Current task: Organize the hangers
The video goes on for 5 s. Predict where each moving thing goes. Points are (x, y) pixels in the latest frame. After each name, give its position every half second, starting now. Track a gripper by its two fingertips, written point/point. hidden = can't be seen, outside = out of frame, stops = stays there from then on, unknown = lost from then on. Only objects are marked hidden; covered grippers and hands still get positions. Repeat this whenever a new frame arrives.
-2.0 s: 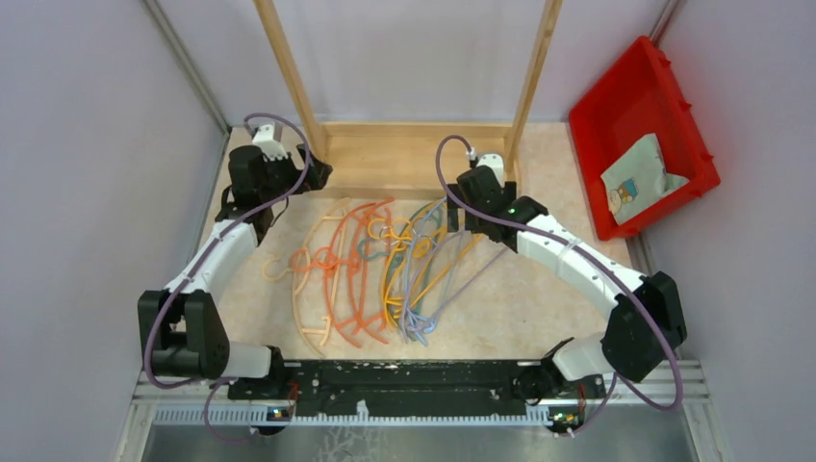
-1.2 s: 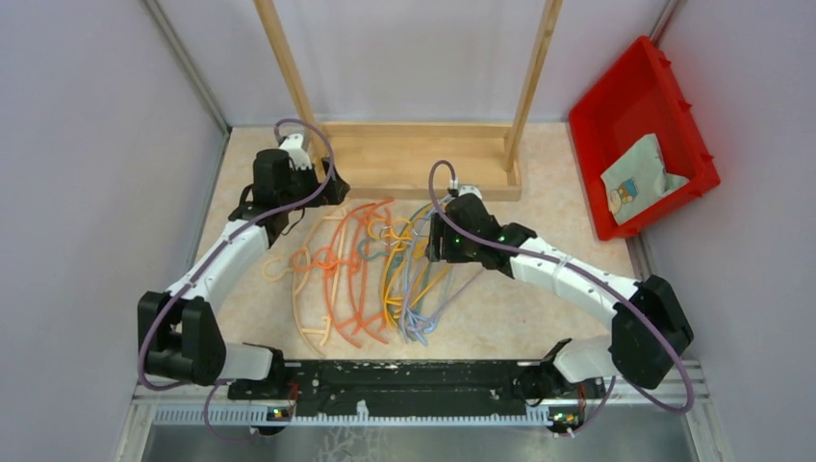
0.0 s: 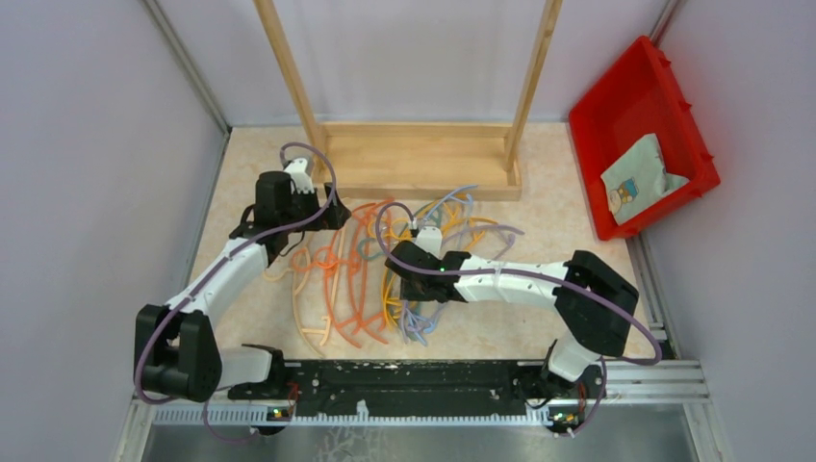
purple hanger: (456, 265) (454, 252) (451, 236) (454, 177) (475, 95) (493, 53) (506, 62) (511, 66) (519, 63) (521, 57) (529, 54)
robot's left gripper: (319, 212)/(349, 212) (318, 216)/(349, 216) (316, 215)/(347, 215) (314, 217)/(346, 218) (314, 216)/(345, 216) (311, 215)/(343, 216) (309, 216)/(341, 217) (309, 216)/(341, 217) (309, 218)/(341, 218) (313, 225)/(345, 224) (314, 229)/(345, 228)
robot's right gripper: (404, 290)/(414, 291) (407, 292)/(412, 292) (426, 287)/(426, 287) (419, 206)/(420, 206) (436, 74)/(436, 74) (470, 56)/(470, 56) (496, 72)/(496, 72) (511, 83)/(526, 98) (533, 173)/(562, 185) (471, 286)/(495, 284) (422, 285)/(439, 281)

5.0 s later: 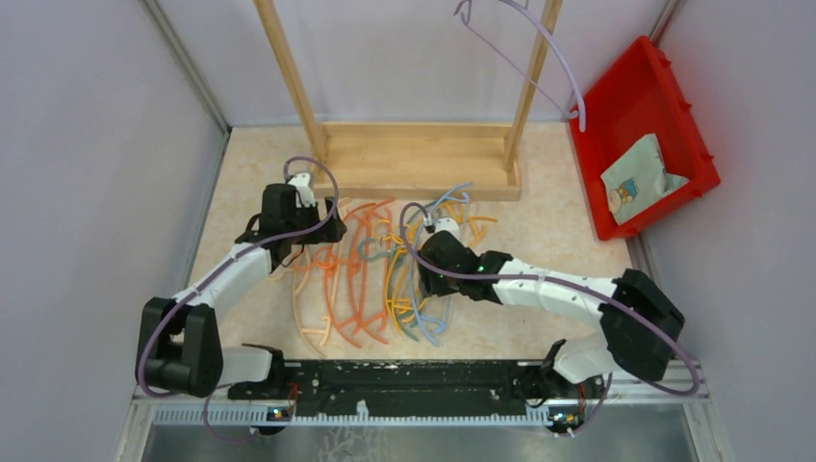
purple hanger: (529, 54) (533, 61) (518, 64) (518, 63) (518, 62) (511, 59) (495, 58) (497, 61) (500, 61) (508, 61) (518, 64)
light blue hanger: (432, 263) (432, 263) (432, 263) (423, 190) (414, 116) (402, 73) (418, 57) (436, 53) (469, 49) (482, 56) (483, 59)
robot's right gripper: (421, 285)/(439, 281) (400, 286)/(414, 282) (405, 291)/(410, 289) (411, 274)/(412, 273) (371, 147)/(372, 147) (359, 87)/(360, 88) (391, 65)/(392, 66) (416, 45)/(417, 45) (455, 33)/(455, 34) (458, 26)/(462, 41) (465, 42)/(478, 66)

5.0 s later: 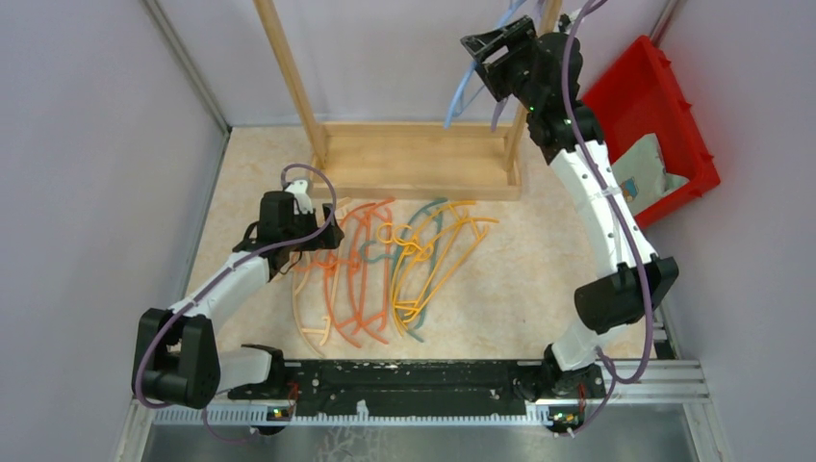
purple hanger: (518, 64) (528, 66) (531, 66) (527, 66) (529, 66) (531, 66) (533, 66) stops
light blue hanger: (482, 59) (497, 66) (500, 66) (502, 66) (502, 66) (499, 66) (501, 66) (502, 66) (504, 66) stops
yellow hanger: (431, 262) (431, 262) (431, 262) (431, 262) (431, 262) (431, 262) (422, 253) (422, 229) (388, 124) (397, 50) (437, 45)
robot's right gripper: (464, 41)/(477, 65) (468, 72)/(491, 90) (497, 138)/(531, 147) (470, 212)/(493, 210) (411, 282)/(430, 275) (388, 289)/(405, 288) (394, 294)/(398, 294) (398, 271)/(399, 271) (348, 171)/(349, 171) (361, 77)/(361, 77) (402, 65)/(403, 65)

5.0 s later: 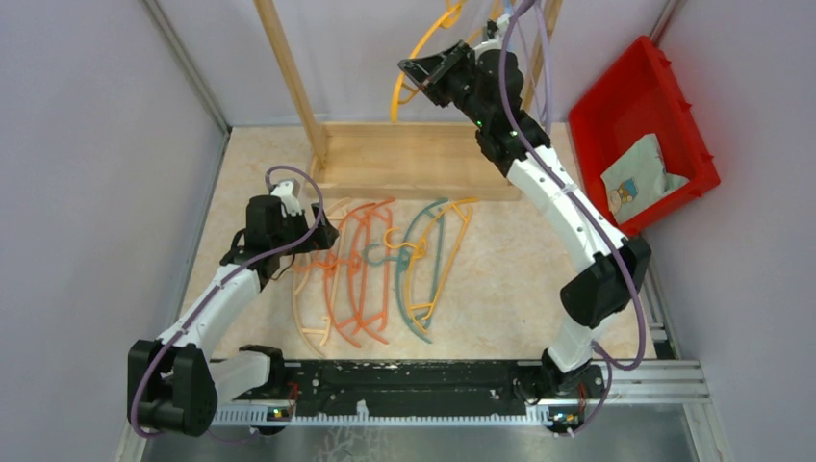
yellow hanger: (437, 45) (461, 45) (464, 48) (466, 51) stops
yellow hanger: (431, 258) (431, 258) (431, 258) (431, 258) (431, 258) (433, 258) (436, 259) (392, 192) (367, 98) (376, 54) (405, 46)
robot's right gripper: (403, 64)/(403, 65) (424, 52)/(436, 72) (425, 87)/(448, 106) (385, 273)/(416, 266) (400, 307)/(422, 301) (403, 304)/(419, 299) (416, 303)/(417, 302) (371, 256)/(372, 256) (319, 124)/(320, 124) (333, 88)/(334, 88) (372, 56)/(373, 56)

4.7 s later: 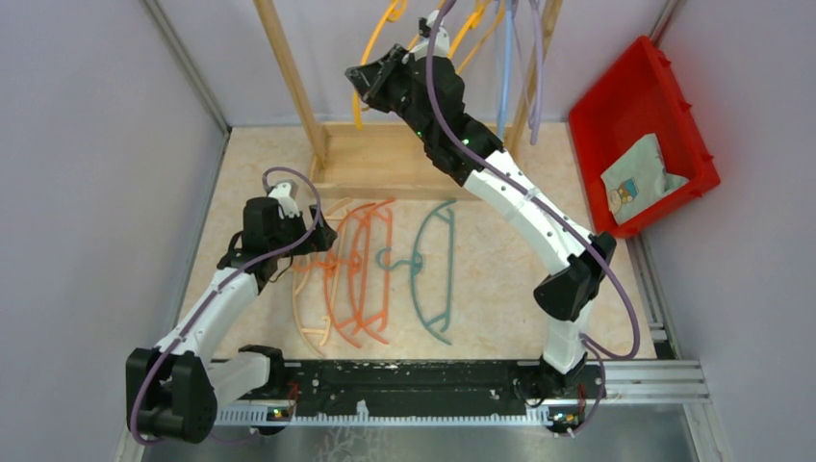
light blue hanger: (506, 66) (510, 66) (513, 66) (516, 66) (518, 66) (526, 66) (539, 66) (541, 66) (535, 66) stops
yellow hanger: (463, 54) (474, 54) (485, 54) (475, 50) (479, 51) (493, 56) (492, 60) (492, 61) (497, 61) (491, 59) (485, 58)
yellow hanger: (389, 46) (420, 45) (448, 42) (432, 42) (416, 45) (416, 49) stops
teal hanger: (428, 269) (428, 269) (428, 269) (428, 269) (428, 269) (428, 269) (428, 269) (428, 269) (425, 268) (415, 263) (406, 258)
robot's right gripper: (350, 72)/(351, 72) (384, 61)/(385, 62) (412, 55)/(413, 56) (390, 56)/(390, 57) (377, 63)/(380, 67) (384, 71)/(410, 94) (369, 177)/(407, 174) (408, 301)/(435, 290) (406, 318)/(425, 310) (412, 315)/(422, 311) (414, 309)/(415, 309)

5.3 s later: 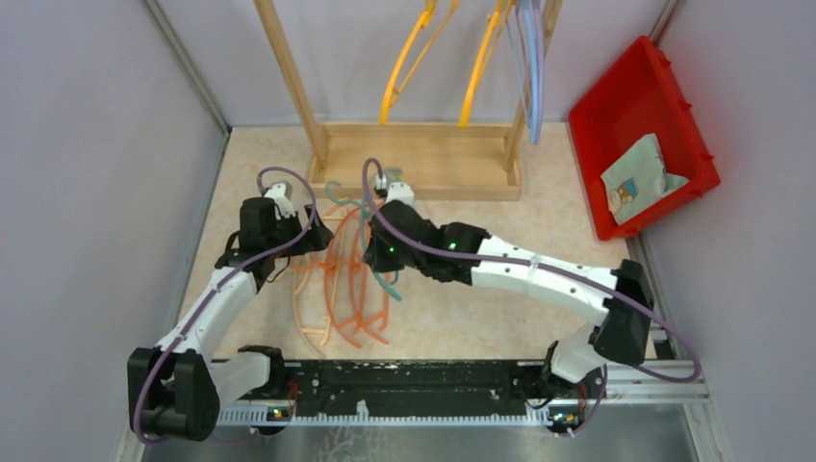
light blue hanger: (532, 66) (530, 66) (529, 66) (526, 66) (524, 66) (523, 66) (520, 66) (514, 66) (510, 66) (517, 66) (525, 66)
yellow hanger: (413, 54) (414, 54) (416, 54) (415, 54) (421, 54) (432, 54) (452, 54) (478, 57) (469, 57) (471, 59) (474, 61)
teal hanger: (377, 227) (331, 166) (288, 115) (317, 63) (359, 45) (390, 49) (435, 49) (461, 53) (454, 58) stops
robot's right gripper: (368, 256)/(368, 256) (316, 201)/(316, 201) (271, 148)/(271, 148) (291, 94)/(291, 94) (329, 60)/(330, 61) (363, 74)/(364, 75) (415, 65)/(416, 66) (447, 69)/(448, 70) (443, 71)/(459, 86) (431, 84)/(458, 95) (402, 142)/(436, 136)

